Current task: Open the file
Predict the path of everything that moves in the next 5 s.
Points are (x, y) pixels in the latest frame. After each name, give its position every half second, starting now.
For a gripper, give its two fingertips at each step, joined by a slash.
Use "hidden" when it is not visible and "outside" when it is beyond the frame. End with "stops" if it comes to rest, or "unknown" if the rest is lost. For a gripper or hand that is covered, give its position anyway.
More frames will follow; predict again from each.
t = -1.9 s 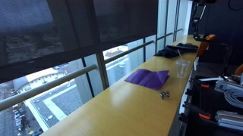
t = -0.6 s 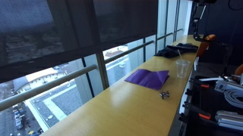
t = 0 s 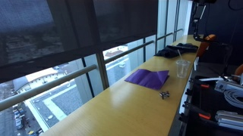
purple file folder: (148, 79) (148, 79) (148, 79) (148, 79) (148, 79) (148, 79) (148, 79) (148, 79) (147, 79) (147, 79) (145, 73)
gripper: (193, 23)/(194, 26) (193, 23)/(194, 26) (182, 30)/(184, 32) (166, 41)/(166, 43) (163, 53)/(161, 56) (168, 59)/(166, 60) (165, 62)/(162, 62) (163, 69)/(161, 69) (165, 73)/(162, 73) (164, 74)/(162, 75) (158, 65)/(158, 65)

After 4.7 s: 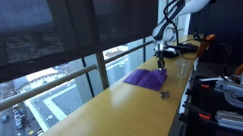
purple file folder: (147, 79) (144, 70) (139, 66) (135, 68) (137, 71) (140, 75) (141, 75) (143, 75) (143, 73) (142, 73) (141, 80)
gripper: (162, 73)/(161, 73) (156, 60)/(156, 61) (150, 53)/(150, 53) (148, 57)/(148, 57) (151, 66)/(151, 66) (153, 74)/(153, 74) (153, 74)/(153, 74) (154, 73)/(154, 74) (152, 68)/(152, 70) (150, 62)/(148, 69) (148, 55)/(144, 63)

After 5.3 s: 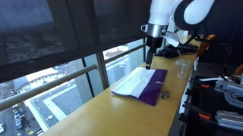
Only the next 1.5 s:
gripper: (150, 61)/(148, 69) (158, 58)/(158, 63) (161, 40)/(162, 42) (162, 35)/(163, 36)

